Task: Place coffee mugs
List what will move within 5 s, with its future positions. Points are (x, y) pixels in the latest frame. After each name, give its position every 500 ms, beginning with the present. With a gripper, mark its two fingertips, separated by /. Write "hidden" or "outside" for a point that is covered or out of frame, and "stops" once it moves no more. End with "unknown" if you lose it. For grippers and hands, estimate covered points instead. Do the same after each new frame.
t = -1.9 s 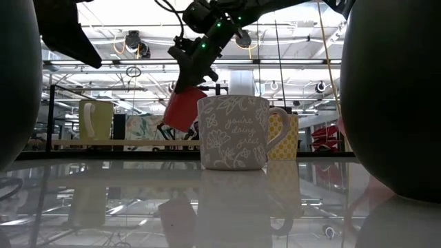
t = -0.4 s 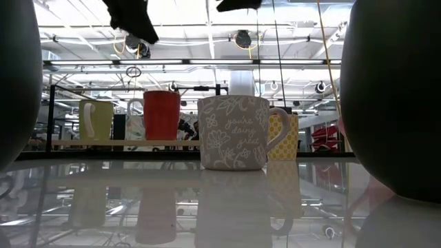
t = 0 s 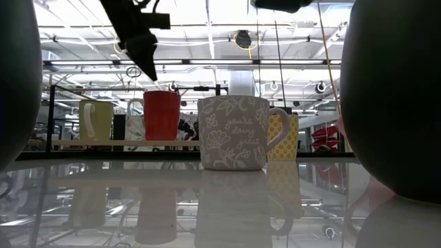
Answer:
red mug: (160, 116) (160, 116) (161, 116) (160, 116) (158, 116) (158, 117) (157, 117) (152, 112) (144, 104) (136, 95) (135, 99)
robot's left gripper: (152, 77)/(156, 81) (127, 103)/(127, 109) (137, 114)/(139, 118) (131, 114)/(133, 118) (139, 82)/(142, 85) (156, 85)/(159, 90) (159, 99)/(159, 106) (151, 91)/(151, 91) (149, 55)/(148, 55) (125, 80)/(124, 80) (130, 83)/(129, 83)
robot's right gripper: outside/(255, 6) outside/(275, 2) outside outside outside outside outside outside stops

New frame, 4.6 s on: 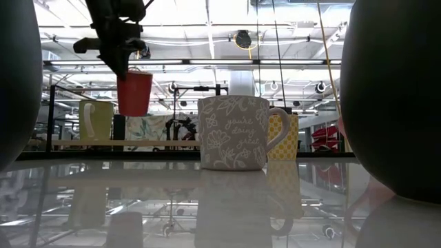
red mug: (134, 94) (136, 100) (137, 107) (136, 111) (134, 116) (133, 120) (132, 121) (132, 121) (132, 121) (128, 121) (127, 121)
robot's left gripper: (127, 81)/(126, 81) (130, 87)/(129, 87) (133, 93)/(132, 93) (132, 102)/(130, 103) (131, 104)/(129, 105) (134, 103)/(130, 104) (131, 88)/(128, 93) (175, 101)/(178, 106) (164, 121)/(168, 128) (148, 118)/(152, 126) (151, 112)/(154, 120)

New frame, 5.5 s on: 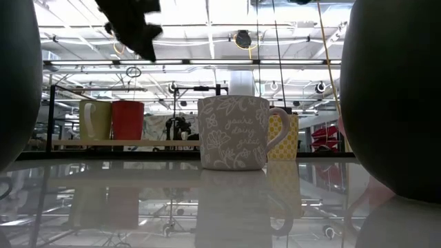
round black mug: (419, 95) (419, 95) (419, 95) (419, 95) (419, 95) (419, 95) (419, 95) (419, 95) (419, 95) (419, 95) (412, 76)
robot's left gripper: (150, 59)/(156, 62) (144, 37)/(150, 35) (154, 14)/(158, 7) outside outside outside outside (159, 13)/(155, 9) (173, 30)/(172, 31) (170, 18)/(170, 17) (163, 14)/(163, 12)

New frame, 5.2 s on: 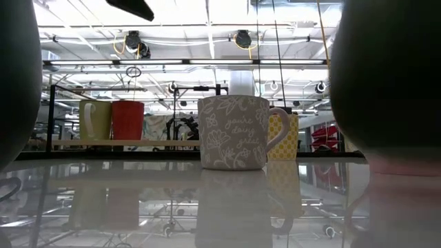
round black mug: (408, 64) (268, 6) (204, 19) (190, 39) (184, 57) (178, 75) (183, 85) (190, 94) (191, 101) (192, 107) (191, 118)
robot's left gripper: (154, 19)/(153, 17) (141, 16)/(138, 11) (127, 27)/(123, 28) (110, 42)/(110, 45) (112, 38)/(115, 41) (113, 42)/(116, 46) (120, 34)/(123, 38) (133, 18)/(135, 21) stops
robot's right gripper: outside outside (214, 11)/(214, 11) (201, 43)/(201, 43) (182, 60)/(182, 60) (180, 76)/(180, 76) (200, 95)/(199, 95) (203, 99)/(203, 99) (206, 106)/(205, 105) (205, 107)/(202, 105) (203, 106)/(200, 104)

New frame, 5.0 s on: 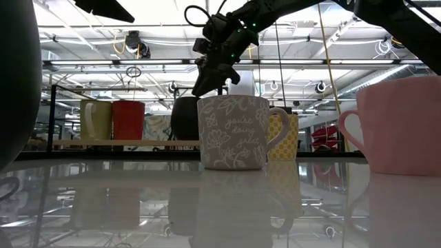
round black mug: (191, 118) (191, 118) (191, 118) (191, 118) (195, 119) (204, 119) stops
robot's left gripper: (133, 18)/(135, 21) (134, 18)/(137, 21) (159, 47)/(159, 47) (167, 99)/(167, 101) (178, 117)/(179, 119) (194, 123)/(196, 125) (198, 132)/(199, 133) (213, 130)/(214, 131) (211, 131)/(213, 132) (207, 129)/(209, 130) (197, 129)/(199, 131)
robot's right gripper: (203, 106)/(200, 104) (204, 85)/(202, 83) (206, 77)/(207, 76) (240, 36)/(242, 34) (267, 33)/(269, 30) (267, 27)/(268, 24) (266, 24)/(267, 21) (266, 24)/(267, 21) (266, 23)/(267, 21) (266, 23)/(267, 20) (267, 28)/(269, 25)

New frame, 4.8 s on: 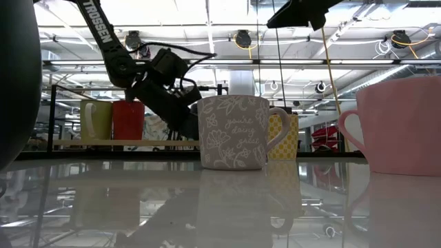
yellow patterned mug: (281, 137) (281, 137) (281, 137) (281, 137) (281, 137) (283, 137) (286, 124) (264, 71) (239, 28) (208, 37) (175, 60)
robot's left gripper: (202, 137)/(204, 138) (192, 100)/(194, 100) (183, 68)/(185, 68) (170, 81)/(172, 80) (168, 73)/(168, 72) (173, 67)/(174, 67) (180, 60)/(180, 60) (175, 70)/(176, 71) (191, 37)/(192, 33) outside (196, 14)/(190, 2)
robot's right gripper: (267, 26)/(268, 23) (268, 29)/(269, 27) (268, 61)/(269, 61) (261, 113)/(263, 111) (267, 113)/(269, 109) (287, 128)/(287, 125) (284, 121)/(284, 120) (271, 61)/(271, 61) outside (231, 15)/(229, 16) (176, 42)/(176, 43)

